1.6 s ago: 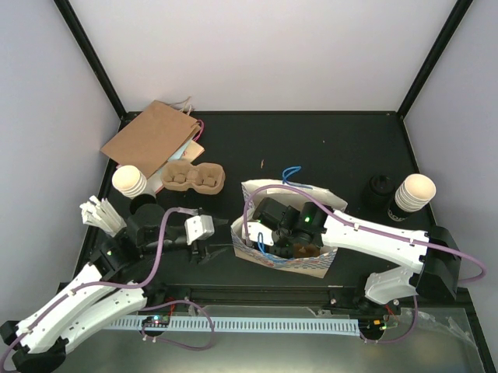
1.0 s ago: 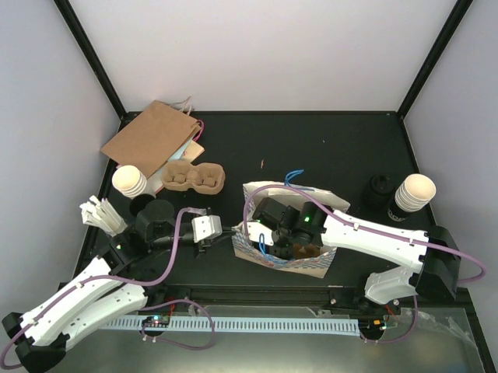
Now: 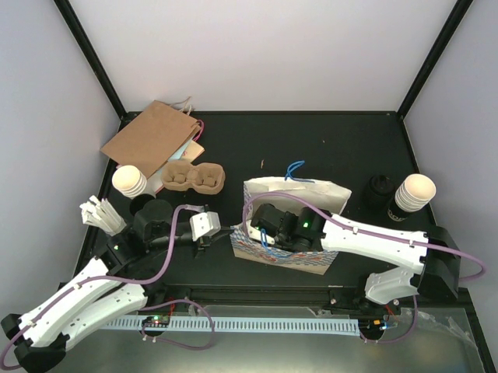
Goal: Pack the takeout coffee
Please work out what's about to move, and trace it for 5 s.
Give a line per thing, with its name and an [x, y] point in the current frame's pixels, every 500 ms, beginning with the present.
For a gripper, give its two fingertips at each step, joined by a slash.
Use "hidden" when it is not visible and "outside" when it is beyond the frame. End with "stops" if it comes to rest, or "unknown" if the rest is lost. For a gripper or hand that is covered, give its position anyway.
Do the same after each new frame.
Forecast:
checkered paper bag: [288, 227] [288, 227] [288, 228] [289, 229] [289, 230] [289, 230] [289, 231] [288, 233] [285, 236] stops
robot's right gripper: [272, 246]/[274, 222] [272, 244]/[275, 221] [269, 249]/[272, 226] [266, 249]/[269, 226] [268, 247]/[271, 224] [259, 244]/[261, 222] [263, 245]/[265, 222] [262, 244]/[264, 222] [271, 251]/[273, 217] [263, 235]/[270, 199] [269, 203]/[287, 167]

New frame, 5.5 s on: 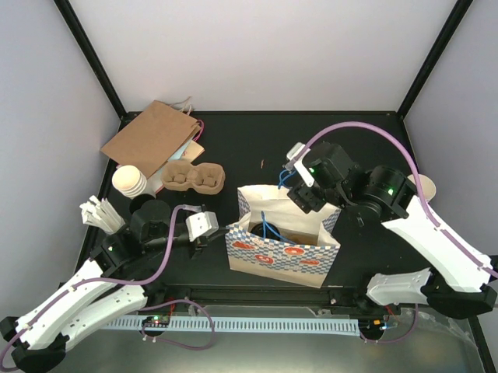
checkered paper bag: [283, 237] [279, 239] [278, 239] [276, 222] [275, 205] [273, 193] [270, 195] [252, 210] stops
black lidded coffee cup: [265, 239] [262, 237] hidden hidden hidden [272, 186] [267, 191] [242, 203] stops
robot's left gripper: [229, 229]/[229, 230] [225, 216]/[225, 216] [231, 198]/[231, 198] [243, 174]/[243, 174] [263, 146]/[263, 146] [257, 124]/[269, 138] [213, 147]/[238, 161] [199, 197]/[222, 208] [176, 182]/[205, 186] [156, 183]/[189, 184] [142, 178]/[174, 178]
robot's right gripper: [293, 189]/[316, 164] [322, 168]/[347, 157] [314, 189]/[335, 179] [311, 198]/[333, 188] [308, 207]/[330, 199] [310, 200]/[338, 195] [305, 204]/[337, 200] [302, 194]/[330, 195] [295, 201]/[321, 199] [288, 175]/[311, 167] [276, 166]/[297, 156]

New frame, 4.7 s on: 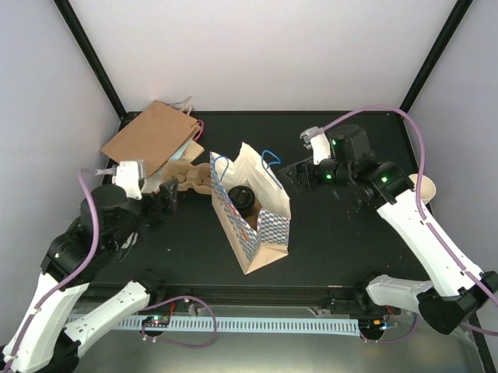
checkered paper bag: [251, 208] [251, 208] [251, 208] [252, 208] [274, 199] [266, 183] [271, 172] stops
black lidded coffee cup: [241, 202] [241, 202] [241, 202] [243, 202] [280, 191] [280, 183] [284, 171] stops
robot's left gripper: [144, 179]/[178, 180] [165, 187]/[190, 186] [202, 170]/[217, 170] [219, 161]/[219, 161] [244, 142]/[244, 142] [269, 111]/[269, 111] [276, 99]/[276, 99] [267, 85]/[287, 99] [180, 136]/[212, 147] [140, 175]/[174, 177] [137, 193]/[169, 188]
robot's right gripper: [280, 173]/[303, 163] [273, 160]/[293, 152] [267, 154]/[278, 148] [277, 148]/[278, 148] [298, 144]/[298, 144] [291, 155]/[291, 155] [290, 141]/[290, 140] [279, 147]/[308, 134] [301, 160]/[334, 151] [289, 208]/[315, 201] [292, 216]/[318, 212]

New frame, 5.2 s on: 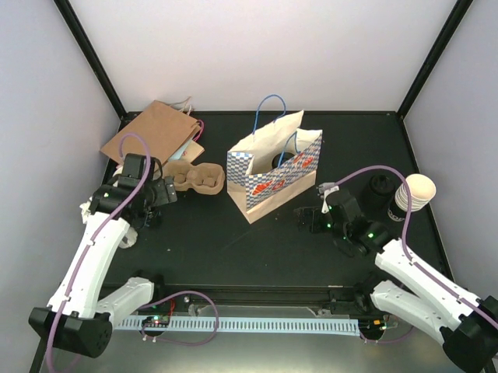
stack of white paper cups: [135, 186] [135, 186] [135, 186] [134, 186] [133, 185] [126, 185] [116, 197] stops
robot's left gripper: [139, 196]/[170, 188] [142, 202]/[158, 196] [149, 204]/[158, 201] [152, 201]/[157, 199] [153, 200]/[158, 199] [155, 201]/[156, 201] [153, 203]/[153, 203] [152, 202]/[153, 202] [149, 198]/[150, 198] [147, 191]/[148, 191] [147, 199]/[150, 198]

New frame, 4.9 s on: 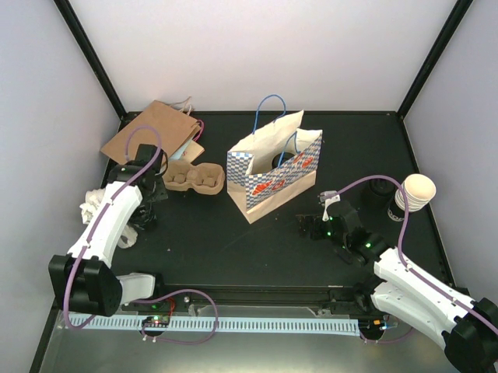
open black cup: [142, 214] [142, 214] [142, 214] [142, 214] [142, 214] [152, 212] [156, 211] [159, 207] [161, 207] [173, 218] [182, 235]
open black cup: [143, 215] [143, 215] [143, 215] [143, 215] [143, 215] [152, 213] [156, 212] [160, 209] stops
robot's left gripper: [147, 199]/[150, 198] [145, 200]/[152, 198] [146, 204]/[154, 202] [145, 206]/[153, 203] [150, 205]/[150, 205] [149, 202]/[149, 202] [153, 199]/[153, 199] [156, 184]/[156, 184] [165, 170]/[165, 170] [211, 203]/[211, 203] [215, 223]/[215, 223]
robot's right gripper: [296, 217]/[322, 214] [296, 217]/[322, 214] [296, 217]/[322, 214] [296, 217]/[322, 214] [296, 217]/[322, 214] [296, 217]/[322, 214] [296, 217]/[322, 214] [296, 217]/[322, 214] [296, 217]/[322, 214] [293, 221]/[319, 218] [286, 224]/[286, 224]

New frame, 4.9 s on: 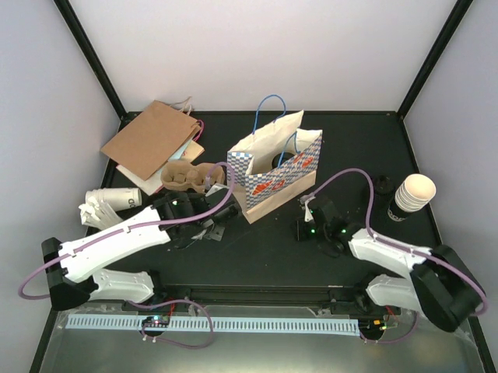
checkered paper bag: [273, 169] [271, 164] [266, 157] stops
black lidded coffee cup: [283, 168] hidden hidden [278, 156] stops
open black cup: [182, 233] [183, 239] [185, 242] [211, 239] [241, 234] [255, 232] [259, 232] stops
robot's left gripper: [213, 220]/[213, 220] [215, 230]/[215, 230] [217, 233]/[217, 233] [236, 236]/[236, 236] [261, 232]/[261, 232] [269, 230]/[269, 230] [262, 224]/[268, 231] [258, 216]/[274, 230] [208, 197]/[228, 205] [121, 194]/[139, 190] [87, 200]/[103, 189]
robot's right gripper: [290, 225]/[291, 225] [276, 218]/[277, 218] [262, 200]/[262, 200] [272, 197]/[275, 197] [293, 194]/[319, 192] [307, 197]/[337, 197] [310, 200]/[339, 201] stops

